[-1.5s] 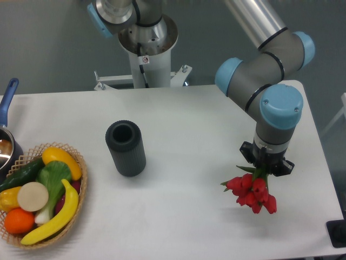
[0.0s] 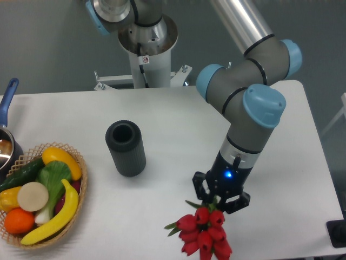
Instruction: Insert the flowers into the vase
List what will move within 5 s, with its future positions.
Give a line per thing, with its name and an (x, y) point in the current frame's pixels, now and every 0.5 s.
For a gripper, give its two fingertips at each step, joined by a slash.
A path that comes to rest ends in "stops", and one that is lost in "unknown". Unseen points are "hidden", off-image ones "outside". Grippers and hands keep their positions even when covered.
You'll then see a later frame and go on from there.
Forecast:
red tulip bouquet: (204, 230) (182, 200) (159, 171) (142, 141) (129, 110) (122, 96) (121, 101) (121, 107) (121, 110) (122, 113) (123, 119)
gripper: (208, 215)/(208, 215) (184, 229)/(184, 229) (158, 202)/(155, 200) (136, 137)/(133, 135) (121, 107)/(118, 103) (121, 110)/(117, 106) (123, 115)/(119, 110) (126, 125)/(113, 112) (128, 133)/(112, 115) (127, 134)/(112, 117) (130, 138)/(115, 122)

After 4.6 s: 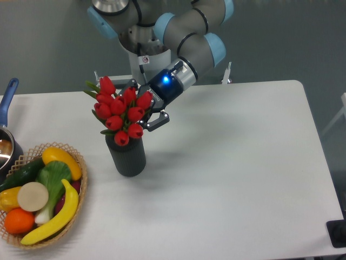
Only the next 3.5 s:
red tulip bouquet: (122, 113) (123, 120) (124, 122) (123, 123) (124, 122) (123, 123) (119, 127) (119, 127)
gripper: (127, 134)/(112, 117) (130, 139)/(115, 122) (131, 140)/(115, 123) (136, 142)/(115, 118) (138, 142)/(116, 119) (141, 141)/(119, 118) (149, 140)/(126, 119) (190, 135)/(163, 118)

